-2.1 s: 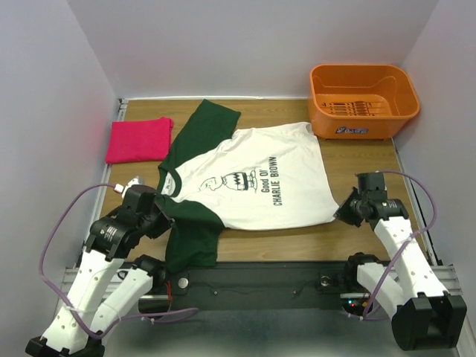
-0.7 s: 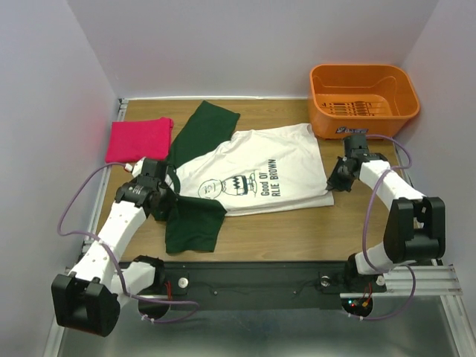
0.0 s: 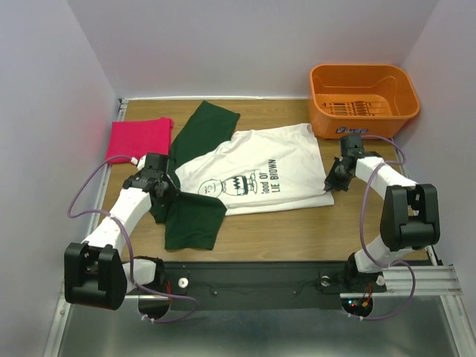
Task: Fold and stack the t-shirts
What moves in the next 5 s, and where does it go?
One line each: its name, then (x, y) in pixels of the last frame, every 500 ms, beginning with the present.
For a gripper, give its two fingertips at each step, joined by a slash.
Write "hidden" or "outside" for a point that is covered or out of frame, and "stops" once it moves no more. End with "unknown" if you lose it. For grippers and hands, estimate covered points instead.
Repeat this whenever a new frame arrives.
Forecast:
robot's left gripper: (173, 197)/(173, 197) (174, 198)/(174, 198) (166, 198)/(179, 191) (153, 192)/(173, 180) (142, 178)/(163, 166) (141, 180)/(163, 167) (141, 180)/(163, 167) (141, 179)/(163, 167) (151, 187)/(171, 177) (159, 201)/(177, 192) (168, 203)/(186, 194)
robot's right gripper: (328, 189)/(328, 189) (327, 189)/(327, 189) (321, 175)/(334, 182) (245, 212)/(258, 202) (210, 241)/(216, 228) (205, 251)/(209, 237) (205, 240)/(205, 240) (200, 205)/(200, 205) (210, 172)/(210, 172) (215, 166)/(218, 165) (227, 161)/(243, 159)

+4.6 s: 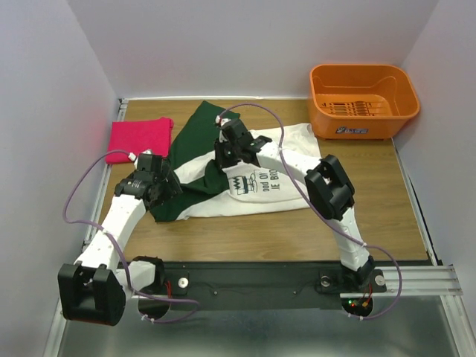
robot's left gripper: (159, 201)/(177, 192) (169, 203)/(187, 194) (189, 195)/(211, 193) (195, 186)/(216, 192) (193, 172)/(212, 178) (179, 145)/(198, 147) (174, 155)/(193, 152) (172, 195)/(189, 188) (176, 199)/(192, 192) stops
robot's right gripper: (217, 164)/(220, 163) (228, 160)/(244, 158) (270, 172)/(293, 167) (294, 181)/(320, 177) (296, 181)/(322, 177) (297, 182)/(323, 179) (286, 183)/(300, 180) (299, 189)/(309, 189) (293, 200)/(302, 200) (294, 197)/(299, 197) (292, 185)/(297, 186)

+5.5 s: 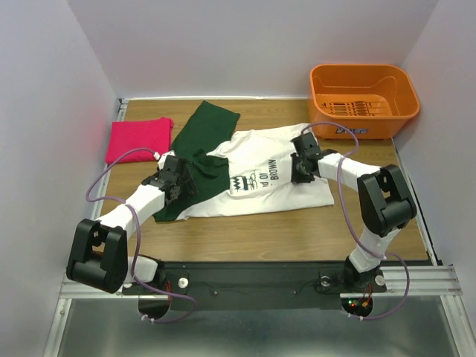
robot's left gripper: (175, 199)/(192, 193) (197, 195)/(215, 190) (217, 196)/(231, 193) (217, 178)/(230, 174) (175, 201)/(187, 195) (171, 195)/(184, 189) (151, 202)/(165, 189) (155, 216)/(165, 203) (158, 210)/(159, 209) (147, 203)/(147, 203) (149, 211)/(152, 208)
robot's right gripper: (295, 180)/(299, 180) (306, 175)/(311, 175) (316, 183)/(320, 184) (314, 182)/(318, 183) (315, 196)/(317, 197) (325, 189)/(327, 191) (321, 183)/(329, 189) (319, 185)/(327, 192) (321, 190)/(329, 196) (324, 189)/(331, 195) (327, 190)/(334, 196)

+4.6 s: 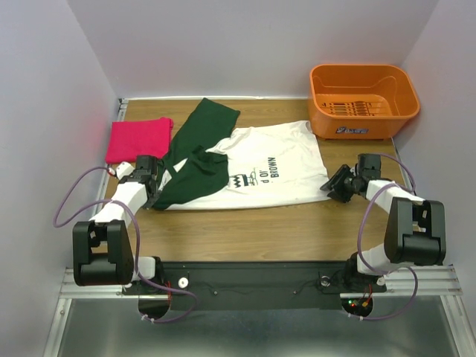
white and green printed t-shirt: (240, 164) (240, 165) (240, 165) (240, 165) (240, 165) (240, 165) (240, 165) (240, 165) (240, 165) (244, 170) (247, 174)
robot's left gripper: (147, 204)/(147, 204) (147, 213)/(152, 207) (160, 202)/(169, 193) (172, 210)/(180, 203) (172, 203)/(184, 193) (180, 209)/(193, 201) (180, 211)/(193, 203) (179, 211)/(193, 202) (175, 205)/(191, 196) (175, 211)/(192, 203) (178, 222)/(196, 211)
robot's right gripper: (324, 189)/(331, 195) (328, 189)/(336, 196) (329, 190)/(333, 193) (328, 198)/(332, 202) (305, 179)/(312, 181) (254, 187)/(258, 186) (253, 192)/(255, 192) (271, 182)/(274, 182) (291, 181)/(298, 181) (296, 197)/(307, 198) (301, 207)/(319, 211)

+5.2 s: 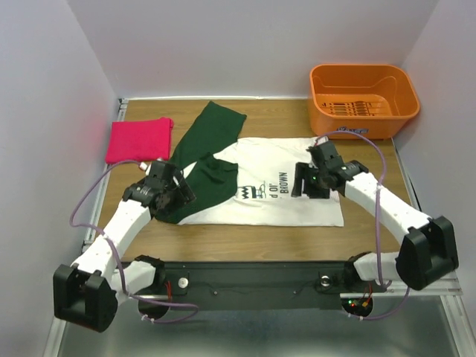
white and green printed t-shirt: (247, 175) (247, 175) (243, 190) (239, 205) (238, 208) (238, 208) (241, 209) (245, 210) stops
robot's left gripper: (175, 210)/(193, 199) (151, 175)/(170, 164) (126, 182)/(144, 168) (127, 179)/(145, 166) (140, 176)/(158, 166) (172, 161)/(186, 158) (175, 171)/(188, 169) (168, 156)/(187, 152) (183, 131)/(196, 130) (193, 131)/(204, 131) (196, 134)/(201, 134)
robot's right gripper: (291, 195)/(308, 197) (219, 201)/(233, 193) (209, 208)/(220, 197) (205, 246)/(215, 232) (228, 206)/(242, 195) (290, 163)/(300, 161) (309, 184)/(319, 184) (317, 171)/(328, 173) (312, 164)/(333, 168) stops

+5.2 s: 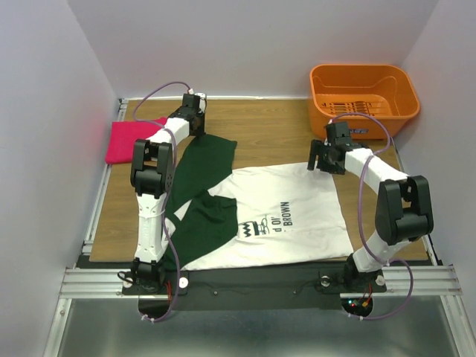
white and green printed t-shirt: (248, 210) (248, 210) (248, 210) (247, 207) (246, 201) (247, 200) (247, 200) (247, 201) (247, 205) (247, 209) (248, 212)
robot's left gripper: (199, 134)/(199, 134) (198, 134)/(198, 134) (196, 133)/(196, 133) (184, 123)/(184, 123) (180, 122)/(180, 122) (182, 120)/(182, 120) (177, 117)/(177, 117) (174, 126)/(174, 126) (164, 144)/(164, 144) (156, 160)/(156, 160) (157, 181)/(157, 181)
robot's right gripper: (312, 168)/(332, 171) (320, 163)/(335, 166) (321, 163)/(328, 164) (329, 160)/(329, 160) (332, 155)/(332, 155) (329, 146)/(329, 146) (328, 147)/(328, 147) (329, 150)/(329, 150) (332, 157)/(332, 157) (336, 166)/(336, 166) (340, 180)/(340, 180)

